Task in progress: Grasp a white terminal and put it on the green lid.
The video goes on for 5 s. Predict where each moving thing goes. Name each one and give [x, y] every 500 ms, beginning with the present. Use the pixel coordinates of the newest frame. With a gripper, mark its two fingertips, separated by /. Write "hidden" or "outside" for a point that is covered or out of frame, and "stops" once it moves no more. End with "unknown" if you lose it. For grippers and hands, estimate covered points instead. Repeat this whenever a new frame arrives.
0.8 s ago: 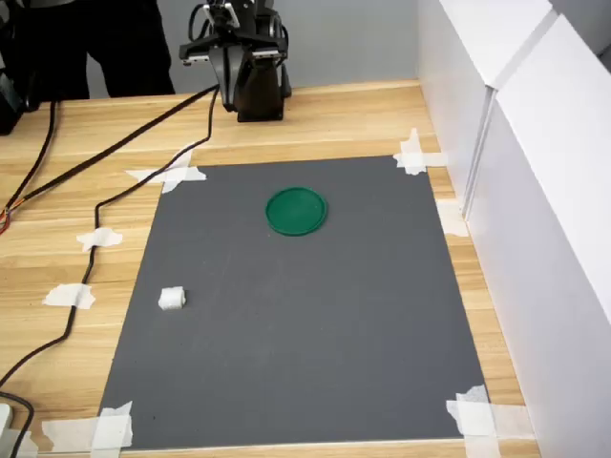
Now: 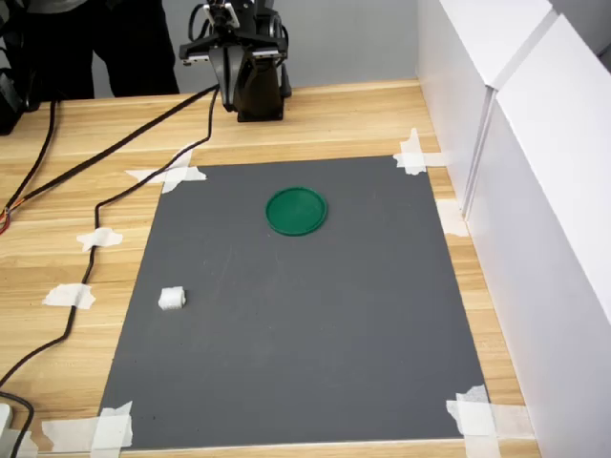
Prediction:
white terminal block: [172, 298] [172, 298] [172, 298] [172, 298] [172, 298] [172, 298] [172, 298] [172, 298] [181, 282] [191, 263] [256, 216]
gripper: [233, 111]/[233, 111] [233, 111]/[233, 111] [223, 81]/[223, 81] [211, 116]/[211, 116] [224, 167]/[209, 169] [186, 211]/[129, 217] [197, 267]/[145, 278] [202, 284]/[152, 296] [197, 289]/[151, 300] [184, 284]/[157, 290] [284, 196]/[260, 207]

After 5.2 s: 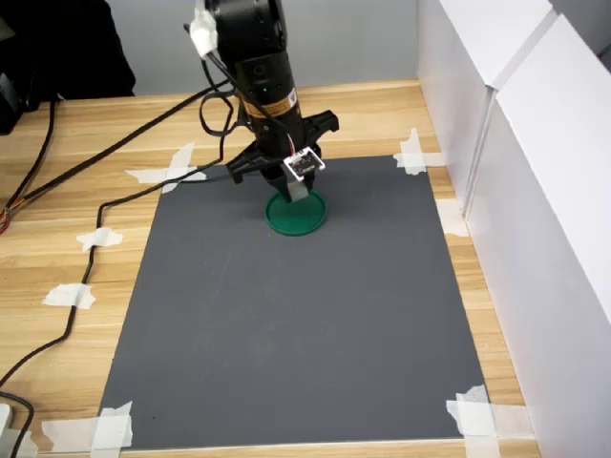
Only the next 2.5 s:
white terminal block: [297, 190] [294, 199] [302, 206] stops
gripper: [306, 184]/[285, 196] [304, 193]/[283, 204] [313, 184]/[267, 206] [227, 132]/[225, 132] [200, 73]/[200, 73] [211, 83]/[211, 83]

